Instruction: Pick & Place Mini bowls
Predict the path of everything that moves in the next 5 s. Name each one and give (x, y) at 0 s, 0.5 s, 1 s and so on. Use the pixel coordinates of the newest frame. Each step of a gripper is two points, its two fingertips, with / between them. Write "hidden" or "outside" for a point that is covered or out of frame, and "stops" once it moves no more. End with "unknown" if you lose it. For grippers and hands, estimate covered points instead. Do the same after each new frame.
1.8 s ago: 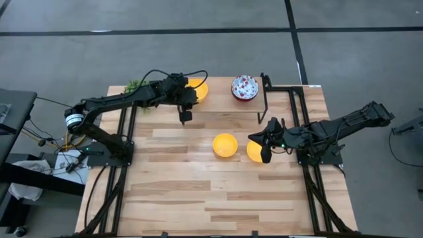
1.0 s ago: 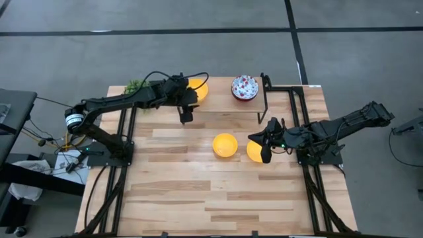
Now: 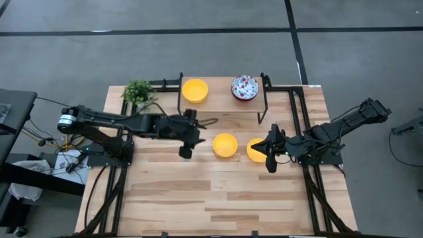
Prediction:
yellow mini bowl: (225, 145) (225, 145) (225, 145) (225, 145) (225, 145) (225, 145) (223, 145) (221, 145) (214, 136) (207, 124) (198, 111)
robot's left gripper: (207, 128)/(205, 138) (216, 143)/(215, 153) (219, 152)/(217, 161) (219, 150)/(217, 159) (219, 149)/(216, 157) (219, 148)/(216, 156) (216, 149)/(213, 157) (216, 155)/(214, 160) (215, 159)/(215, 159) (216, 148)/(216, 148) (204, 126)/(204, 126)
robot's right gripper: (251, 147)/(251, 147) (256, 159)/(256, 159) (260, 159)/(260, 159) (260, 159)/(260, 159) (260, 159)/(260, 159) (259, 158)/(259, 158) stops

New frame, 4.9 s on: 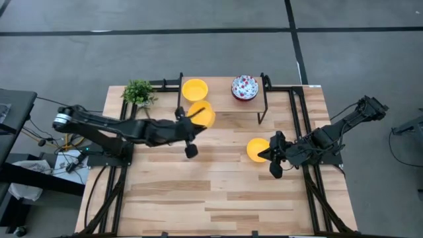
yellow mini bowl: (201, 115) (187, 95) (188, 80) (193, 79) (194, 83) (194, 86) stops
robot's left gripper: (206, 128)/(206, 128) (190, 107)/(190, 107) (194, 90)/(194, 90) (199, 88)/(199, 88) (200, 90)/(200, 91) (199, 95)/(199, 96) (199, 94)/(200, 98) (200, 94)/(202, 101) (198, 90)/(200, 97) (194, 101)/(196, 108) (196, 148)/(196, 155)
robot's right gripper: (258, 155)/(258, 155) (253, 153)/(253, 153) (250, 144)/(250, 144) (250, 141)/(250, 141) (251, 141)/(251, 141) (251, 141)/(251, 141) (251, 141)/(251, 141) (251, 141)/(251, 141) (251, 144)/(251, 144) (255, 151)/(255, 151) (268, 161)/(268, 161)

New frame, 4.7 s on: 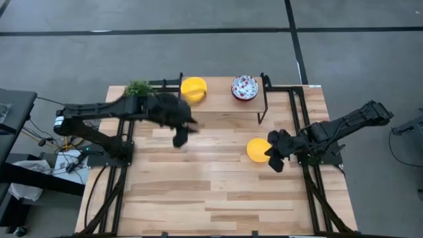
robot's left gripper: (198, 123)/(198, 130) (198, 154)/(198, 160) (205, 154)/(205, 159) stops
robot's right gripper: (264, 154)/(264, 154) (266, 162)/(266, 162) (263, 157)/(263, 157) (263, 158)/(263, 158) (263, 165)/(263, 165) (263, 166)/(263, 166) (264, 167)/(264, 163) (265, 167)/(265, 163) (264, 164)/(264, 160) (262, 165)/(262, 161) (257, 156)/(257, 152)

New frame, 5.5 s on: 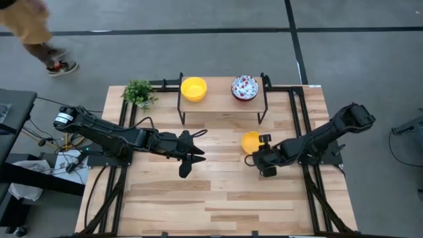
yellow mini bowl: (253, 143) (251, 149) (239, 157) (235, 162) (233, 164) (232, 165) (230, 165) (228, 164) (227, 158) (218, 143) (202, 118)
robot's left gripper: (205, 154)/(205, 159) (205, 154)/(205, 159) (205, 149)/(205, 154) (211, 151)/(210, 159) (220, 157)/(218, 164) (223, 166)/(220, 172) (223, 170)/(221, 175) (221, 174)/(221, 174) (222, 172)/(222, 172) (220, 158)/(220, 158) (205, 134)/(205, 134)
robot's right gripper: (258, 157)/(257, 153) (254, 160)/(254, 160) (243, 169)/(243, 169) (240, 175)/(240, 175) (240, 176)/(240, 176) (239, 176)/(239, 176) (239, 176)/(239, 176) (236, 175)/(236, 175) (234, 176)/(231, 169) (238, 155)/(237, 147) (248, 138)/(249, 131)

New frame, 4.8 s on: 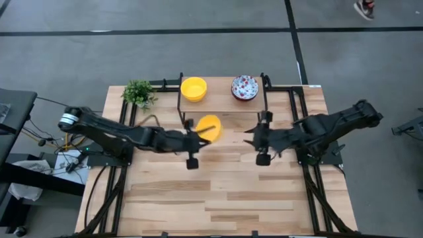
yellow mini bowl: (208, 129) (192, 101) (188, 92) (189, 83) (189, 78) (190, 75) (191, 78) (193, 85) stops
robot's left gripper: (211, 143)/(211, 144) (195, 115)/(195, 115) (193, 105)/(193, 105) (192, 95)/(192, 95) (193, 86)/(193, 86) (194, 86)/(194, 86) (196, 93)/(196, 93) (195, 93)/(195, 94) (195, 91)/(195, 95) (192, 86)/(193, 90) (194, 82)/(196, 86)
robot's right gripper: (243, 141)/(244, 134) (256, 139)/(256, 133) (254, 149)/(255, 144) (249, 143)/(251, 138) (249, 138)/(251, 133) stops

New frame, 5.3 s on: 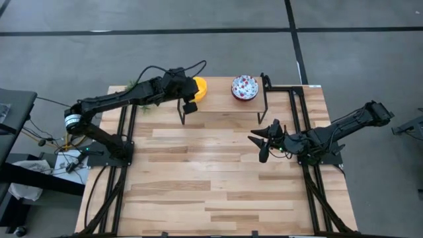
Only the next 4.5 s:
robot's left gripper: (197, 86)/(198, 90) (195, 92)/(196, 96) (199, 93)/(201, 97) (191, 111)/(191, 115) (181, 123)/(181, 127) (175, 128)/(175, 131) (169, 130)/(169, 133) stops
robot's right gripper: (248, 136)/(250, 132) (248, 136)/(250, 132) (248, 137)/(251, 132) (254, 138)/(255, 133) (270, 132)/(270, 126) (275, 131)/(275, 126) (273, 137)/(272, 132) (271, 140)/(270, 135) (267, 144)/(267, 139) (267, 144)/(267, 139)

